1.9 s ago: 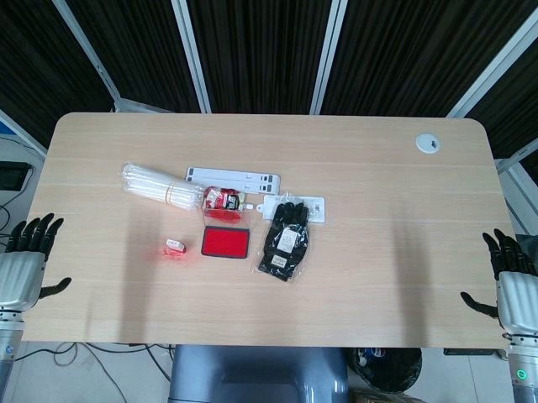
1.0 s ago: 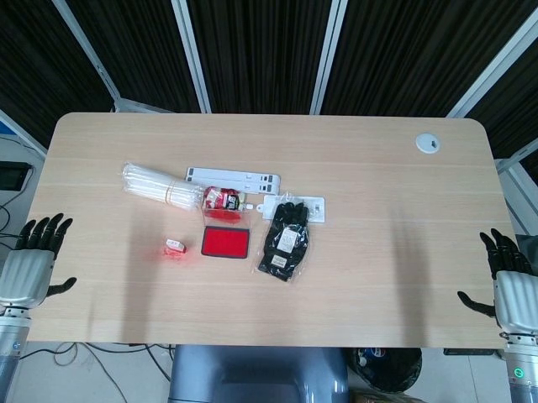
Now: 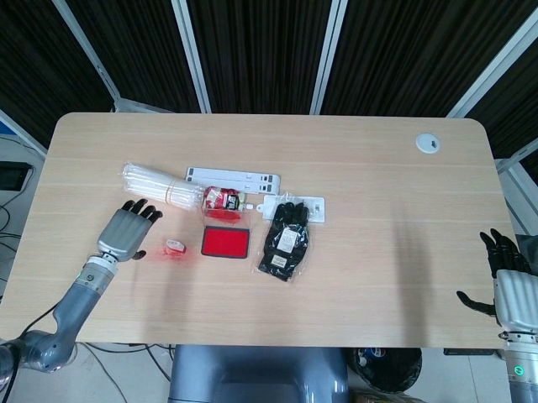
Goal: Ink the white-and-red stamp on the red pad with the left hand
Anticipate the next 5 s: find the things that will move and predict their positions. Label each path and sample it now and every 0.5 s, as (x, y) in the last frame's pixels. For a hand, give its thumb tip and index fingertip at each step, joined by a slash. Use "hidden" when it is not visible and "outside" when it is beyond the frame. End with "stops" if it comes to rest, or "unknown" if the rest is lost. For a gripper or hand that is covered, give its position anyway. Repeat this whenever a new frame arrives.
white-and-red stamp: (176, 247) (176, 247) (176, 247) (176, 247) (176, 247) (176, 247) (181, 245) (201, 242) (214, 242) (218, 243) (219, 243)
left robot hand: (145, 253)/(161, 213) (158, 255)/(173, 225) (170, 255)/(181, 233) (173, 253)/(183, 235) (174, 253)/(184, 235) (177, 252)/(185, 236) (182, 250)/(188, 237) (202, 247)/(208, 234) (215, 248)/(221, 235) (219, 249)/(225, 236) (219, 249)/(225, 236)

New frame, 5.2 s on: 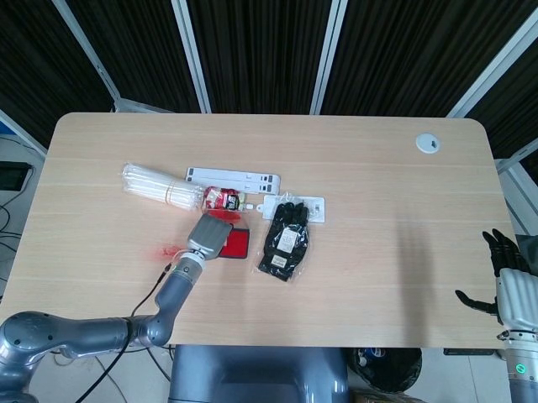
white-and-red stamp: (219, 243) (219, 242) (218, 243) (218, 243) (212, 239) (188, 238) (168, 247) stops
left robot hand: (219, 249)/(225, 236) (220, 247)/(226, 234) (219, 248)/(225, 236) (219, 248)/(224, 236) (213, 244)/(219, 231) (190, 243)/(196, 229) (171, 252)/(175, 239) (172, 255)/(176, 243) (172, 255)/(177, 243) (170, 256)/(175, 242) (167, 257)/(174, 240)

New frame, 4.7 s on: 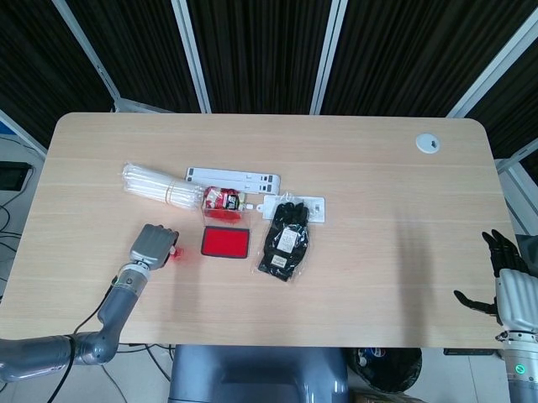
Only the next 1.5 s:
left robot hand: (169, 256)/(175, 242) (166, 258)/(173, 239) (161, 263)/(172, 229) (132, 266)/(139, 214)

